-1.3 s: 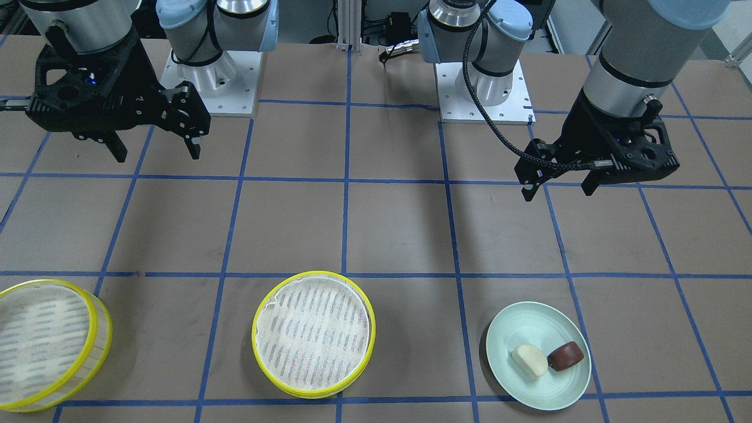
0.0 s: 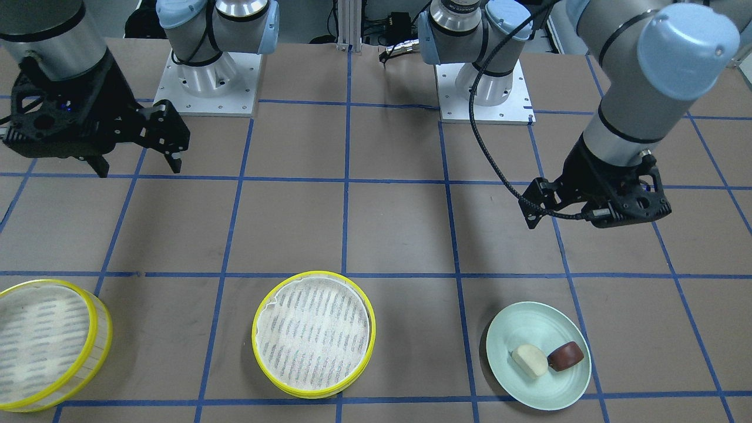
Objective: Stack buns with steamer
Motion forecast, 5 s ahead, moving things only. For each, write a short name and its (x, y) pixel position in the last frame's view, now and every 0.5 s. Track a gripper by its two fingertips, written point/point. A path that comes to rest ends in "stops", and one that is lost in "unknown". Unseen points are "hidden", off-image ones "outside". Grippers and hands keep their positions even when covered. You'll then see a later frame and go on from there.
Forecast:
white bun: (530, 360) (531, 361) (533, 362) (534, 363) (540, 370) (483, 357) (412, 339) (342, 322) (339, 321) stops
yellow-rimmed steamer tray: (45, 343) (45, 343) (45, 343) (45, 343) (45, 343) (45, 343) (45, 343) (45, 343) (41, 338) (38, 334) (86, 328)
robot's left gripper: (581, 219)/(531, 227) (572, 298)/(527, 307) (556, 340)/(518, 355) (543, 349)/(514, 361) (537, 366)/(530, 369) (486, 365)/(481, 369) (378, 343)/(375, 346) (334, 318)/(330, 321) (357, 308)/(324, 328) (440, 316)/(398, 334) (551, 329)/(501, 332)
robot's right gripper: (172, 173)/(106, 176) (70, 235)/(2, 238) (39, 249)/outside (34, 259)/outside outside outside outside outside outside outside outside

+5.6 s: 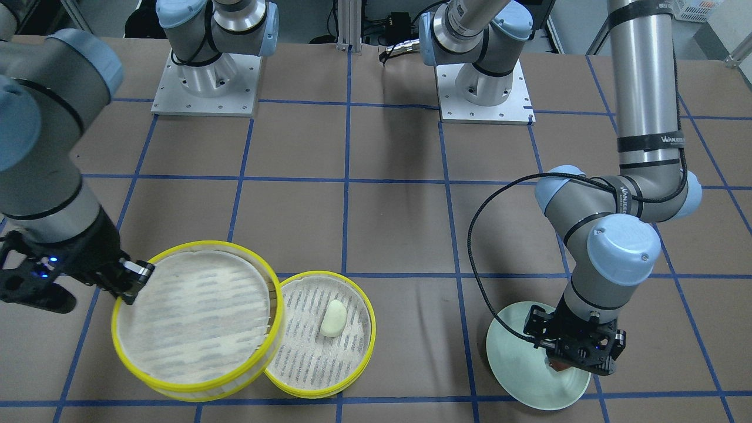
brown bun: (565, 356) (564, 359) (562, 363) (547, 362) (517, 358) (468, 343) (402, 319) (381, 307) (365, 302) (336, 319) (307, 336)
yellow-rimmed steamer tray: (197, 320) (238, 319) (279, 318) (301, 319) (304, 323) (308, 325) stops
robot's left gripper: (584, 361)/(536, 347) (585, 365)/(542, 346) (575, 364)/(554, 354) (570, 367)/(561, 365) (515, 355)/(508, 356) (439, 330)/(434, 333) (386, 313)/(382, 315) (364, 306)/(359, 310) (364, 288)/(337, 313) (365, 282)/(332, 308) (448, 288)/(403, 300)
robot's right gripper: (128, 297)/(123, 296) (200, 282)/(195, 281) (239, 293)/(235, 292) (246, 311)/(241, 310) (249, 305)/(244, 304) (251, 304)/(246, 303) (257, 303)/(253, 302) (261, 306)/(249, 303) (255, 299)/(207, 287) (205, 192)/(147, 181) (204, 98)/(141, 93)

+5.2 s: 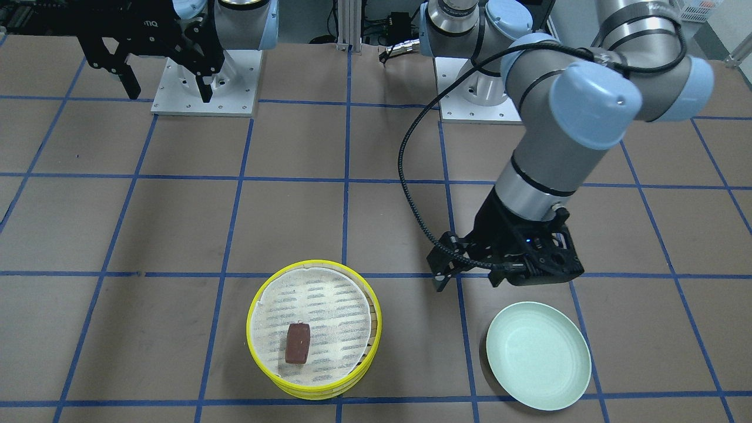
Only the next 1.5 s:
robot's left gripper: (486, 283)/(437, 288) (569, 222)/(514, 219) (586, 174)/(530, 171) (582, 170)/(527, 166)
robot's right gripper: (206, 105)/(141, 102) (195, 143)/(121, 141) (197, 147)/(124, 146) (209, 144)/(139, 145)

